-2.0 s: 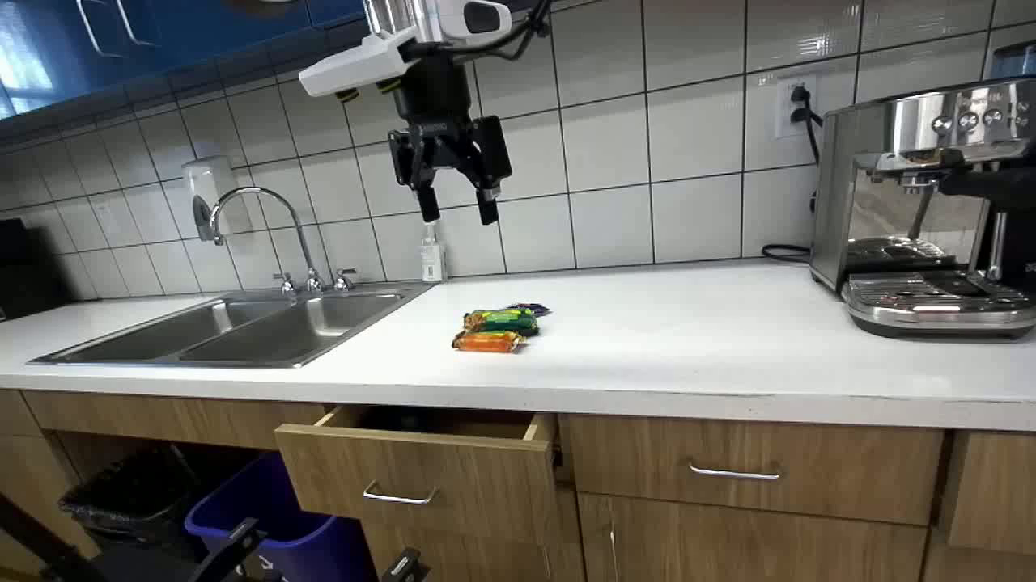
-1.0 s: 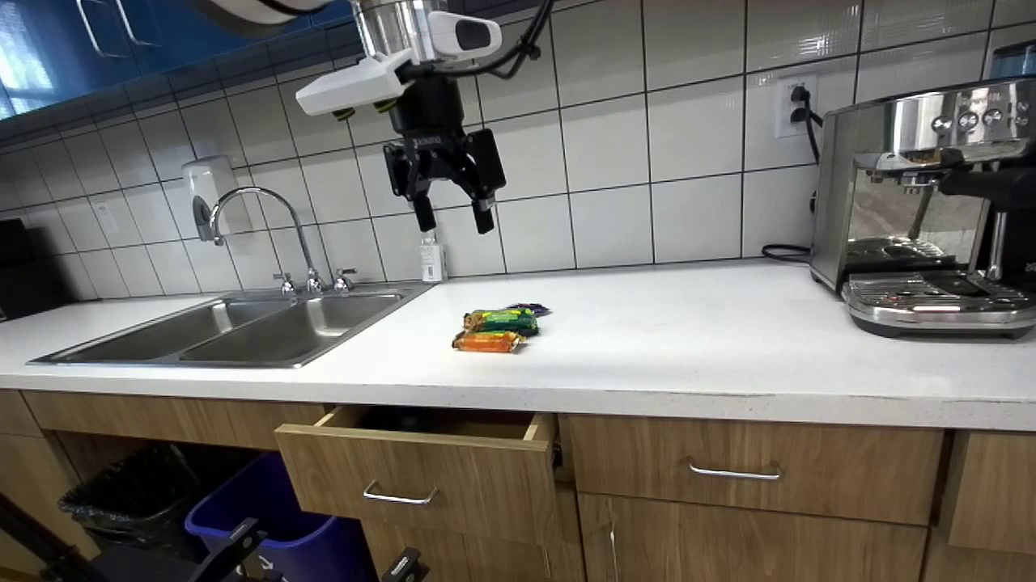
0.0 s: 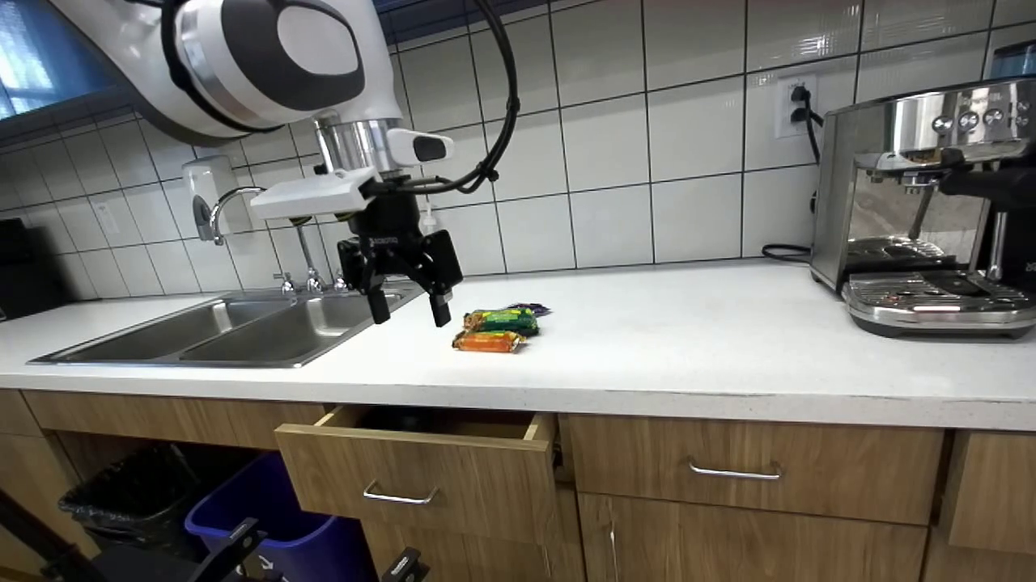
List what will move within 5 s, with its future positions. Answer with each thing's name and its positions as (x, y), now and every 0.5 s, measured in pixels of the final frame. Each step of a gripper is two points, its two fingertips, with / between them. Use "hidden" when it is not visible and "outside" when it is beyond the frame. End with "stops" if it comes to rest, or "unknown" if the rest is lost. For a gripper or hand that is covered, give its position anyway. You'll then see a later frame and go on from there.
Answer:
gripper: (444, 322)/(385, 322) (454, 335)/(396, 336) (456, 360)/(399, 360) (450, 385)/(392, 385) (455, 399)/(399, 398) (461, 403)/(407, 402) (465, 412)/(412, 411) (468, 430)/(416, 429) (473, 437)/(420, 436) (472, 439)/(419, 438) (467, 448)/(413, 447)

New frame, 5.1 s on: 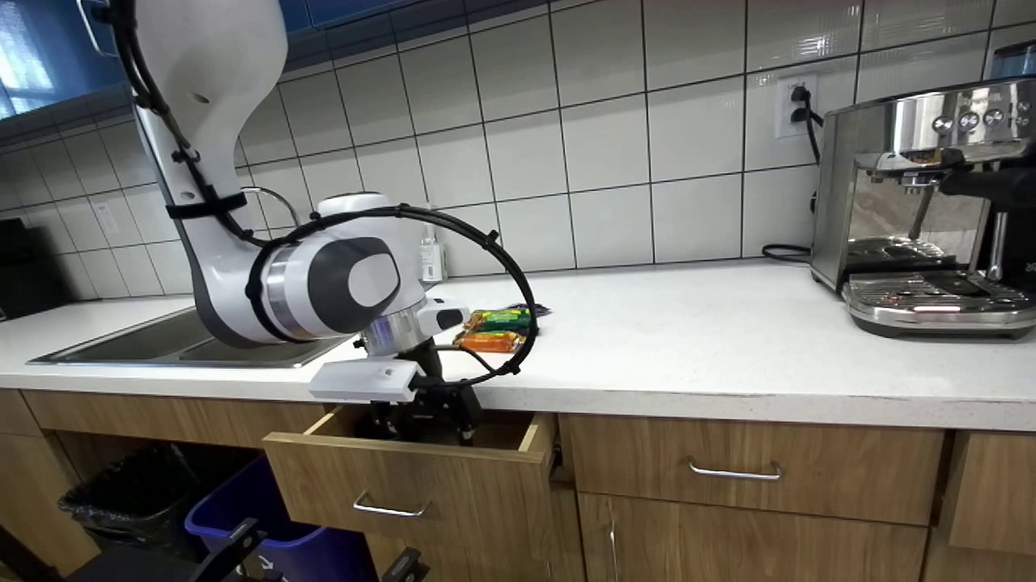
wooden drawer: (419, 475) (408, 486) (404, 491) (401, 493) (398, 494) (396, 496) (391, 499) (386, 502) stops
black bowl: (392, 432) (377, 445) (370, 451) (365, 456) (363, 459) (360, 462) (354, 467) (347, 473) stops
gripper: (465, 450)/(411, 449) (455, 475)/(398, 472) (451, 489)/(394, 485) (449, 501)/(390, 495) (446, 506)/(387, 501) (444, 511)/(383, 507) (439, 519)/(377, 515) (431, 532)/(368, 528) (428, 538)/(364, 532) (429, 521)/(371, 511) (430, 464)/(376, 453)

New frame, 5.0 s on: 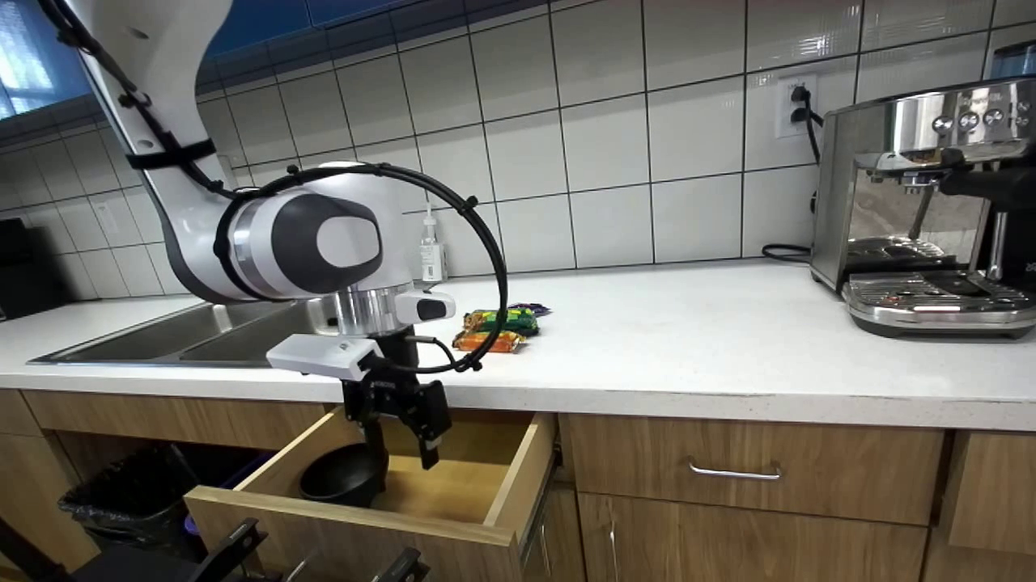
gripper: (430, 464)/(376, 453) (433, 399)/(385, 387) (448, 347)/(404, 334) (469, 303)/(430, 290) (488, 292)/(454, 278) (501, 303)/(470, 289) (508, 316)/(480, 300) (509, 323)/(484, 307) (506, 325)/(492, 316) (505, 323)/(495, 316) (500, 310)/(489, 303)

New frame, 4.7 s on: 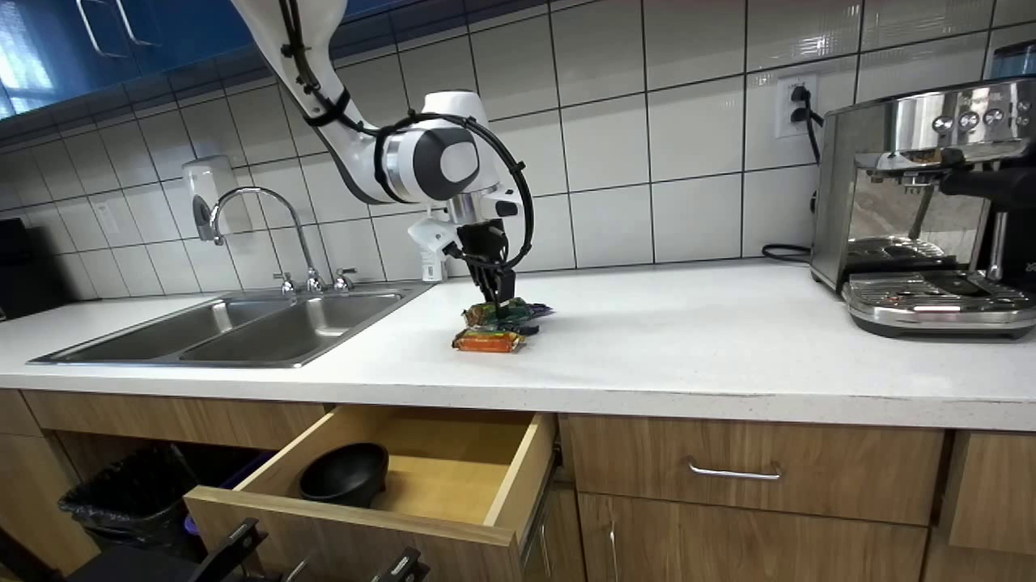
green snack bar: (499, 314) (486, 305) (466, 314) (446, 336) (441, 360) (436, 384) (432, 407) (431, 425) (434, 444) (444, 473) (460, 511)
gripper: (505, 318)/(494, 312) (494, 308)/(483, 302) (475, 319)/(464, 311) (455, 342)/(444, 334) (441, 373)/(428, 365) (438, 398)/(424, 389) (442, 411)/(428, 402) (441, 429)/(428, 420) (442, 448)/(430, 438) (446, 455)/(426, 439) (449, 442)/(419, 418)

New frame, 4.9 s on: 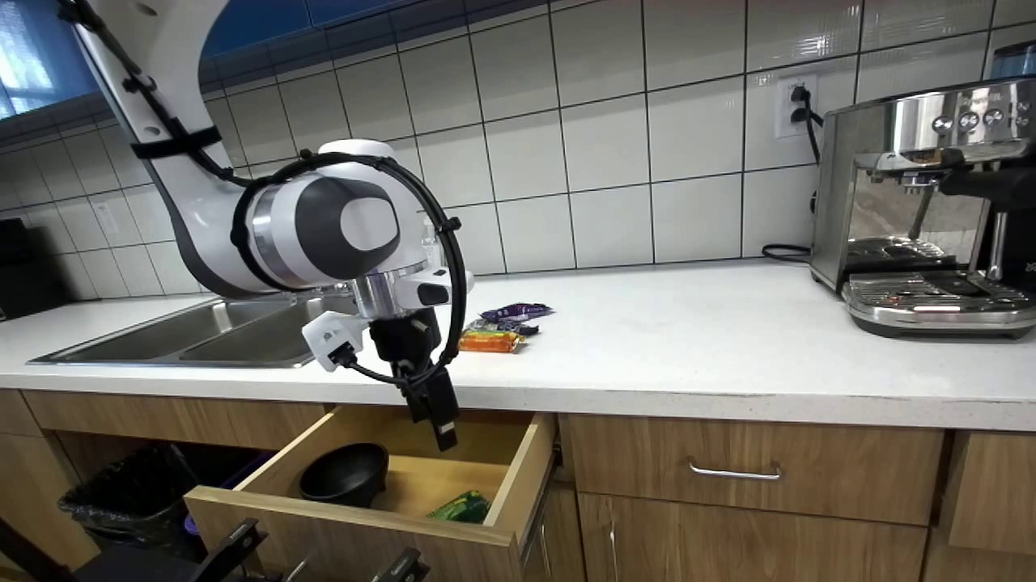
gripper: (449, 445)/(419, 421) (446, 410)/(417, 387) (448, 373)/(418, 352) (460, 333)/(431, 315) (474, 304)/(444, 288) (491, 292)/(463, 279) (507, 286)/(478, 276) (517, 290)/(490, 281) (523, 299)/(498, 291) (524, 308)/(501, 300) (526, 315)/(503, 308)

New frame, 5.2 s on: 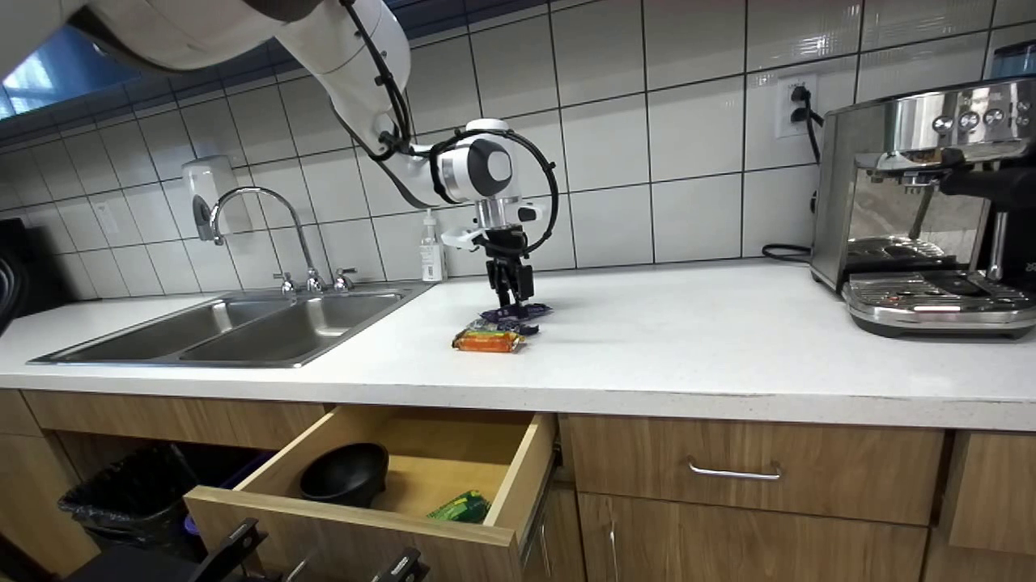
purple snack bar: (516, 312) (515, 309) (513, 300) (505, 295) (489, 307) (469, 324) (446, 342) (432, 367) (429, 390) (436, 409) (440, 420)
gripper: (525, 319)/(507, 312) (521, 317)/(516, 315) (520, 309)/(516, 307) (514, 300)/(510, 298) (498, 312)/(493, 310) (478, 330)/(473, 327) (457, 349)/(452, 346) (440, 372)/(435, 368) (435, 400)/(430, 395) (445, 413)/(441, 407) (448, 438)/(444, 432)

